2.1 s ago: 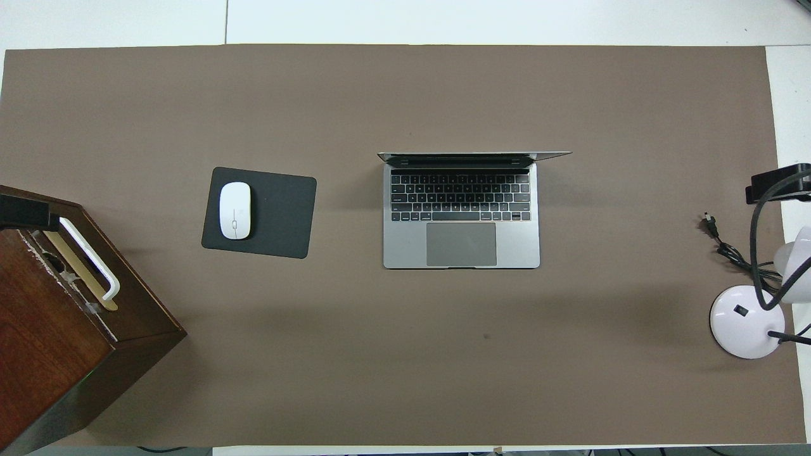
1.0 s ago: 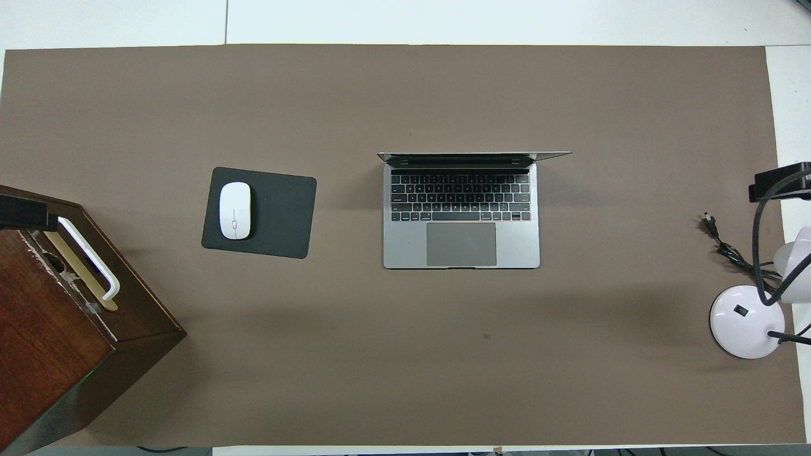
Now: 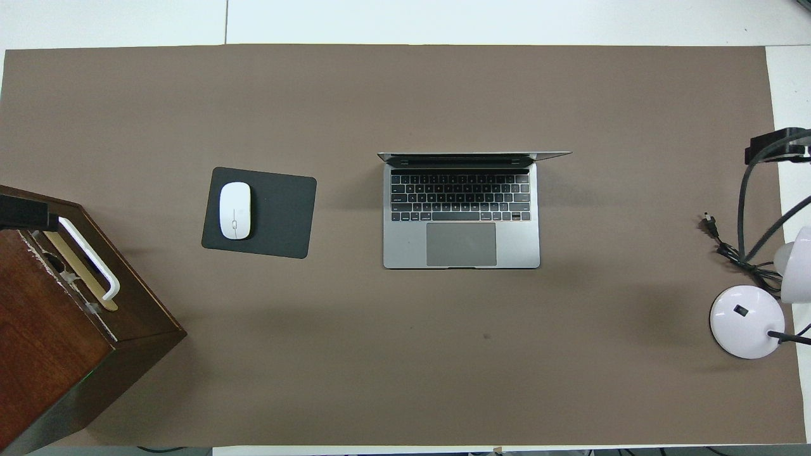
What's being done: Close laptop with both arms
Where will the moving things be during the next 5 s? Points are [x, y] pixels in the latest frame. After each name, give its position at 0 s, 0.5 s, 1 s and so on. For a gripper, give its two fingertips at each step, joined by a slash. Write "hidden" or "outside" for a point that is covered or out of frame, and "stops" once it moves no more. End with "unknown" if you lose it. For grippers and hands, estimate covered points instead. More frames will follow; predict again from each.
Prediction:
robot's left gripper: [47, 222]/outside [36, 224]/[4, 227] [37, 220]/[37, 220] [131, 210]/[130, 210] [233, 218]/[233, 218] [301, 236]/[301, 236] [365, 242]/[364, 241] [382, 240]/[382, 239] [394, 244]/[393, 244] [398, 249]/[398, 249] [401, 251]/[401, 251]
robot's right gripper: outside/[751, 156] [743, 105]/[726, 106] [677, 77]/[676, 77] [622, 65]/[621, 65] [573, 69]/[572, 69] [537, 85]/[537, 85] [510, 97]/[509, 97] [503, 105]/[503, 105] [504, 112]/[504, 112] [497, 124]/[496, 124] [491, 128]/[491, 128]

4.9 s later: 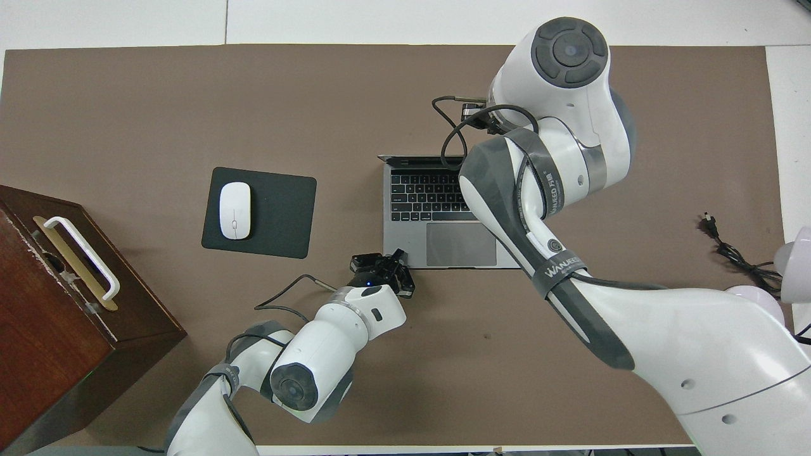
robot's right gripper: [492, 127]/[491, 127] [489, 136]/[489, 135] [485, 165]/[485, 165] [486, 196]/[486, 196] [490, 201]/[490, 201] [495, 202]/[495, 202] [495, 204]/[495, 204] [495, 206]/[494, 206] [494, 207]/[494, 207] [493, 207]/[493, 206] [500, 204]/[500, 204]

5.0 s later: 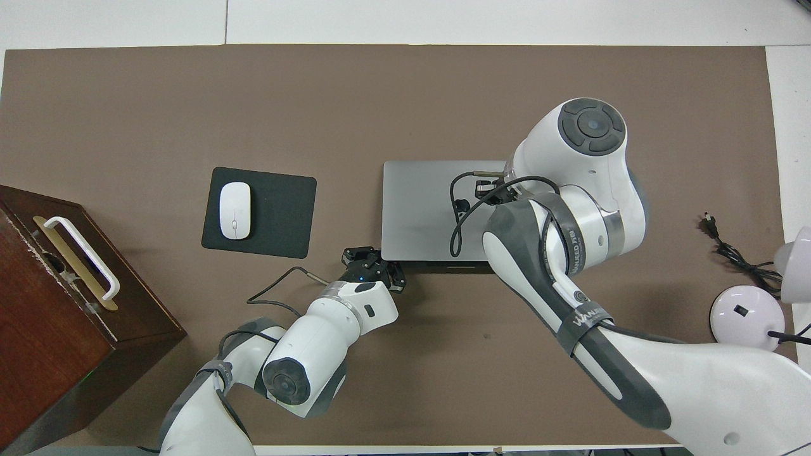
robot's left gripper: [393, 245]/[392, 244] [388, 242]/[388, 242] [381, 247]/[381, 247] [362, 272]/[361, 272] [305, 300]/[305, 300] [216, 301]/[215, 301] [120, 272]/[110, 270] [66, 260]/[3, 257] [39, 231]/outside [44, 212]/outside [56, 231]/outside
robot's right gripper: [499, 204]/[499, 204] [552, 200]/[551, 200] [664, 184]/[663, 184] [724, 164]/[695, 168] [758, 159]/[691, 165] [757, 162]/[690, 166] [763, 165]/[696, 168] [763, 165]/[695, 169] [762, 165]/[695, 169] [760, 176]/[694, 179] [759, 180]/[693, 183]

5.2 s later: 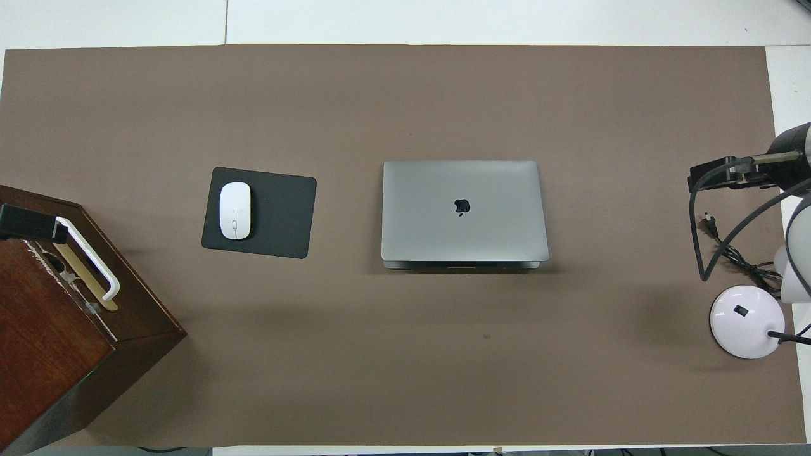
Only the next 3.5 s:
robot's left gripper: [57, 234]/outside [56, 229]/outside [57, 225]/outside [56, 224]/outside [56, 224]/outside [55, 223]/outside [54, 220]/outside [49, 216]/outside

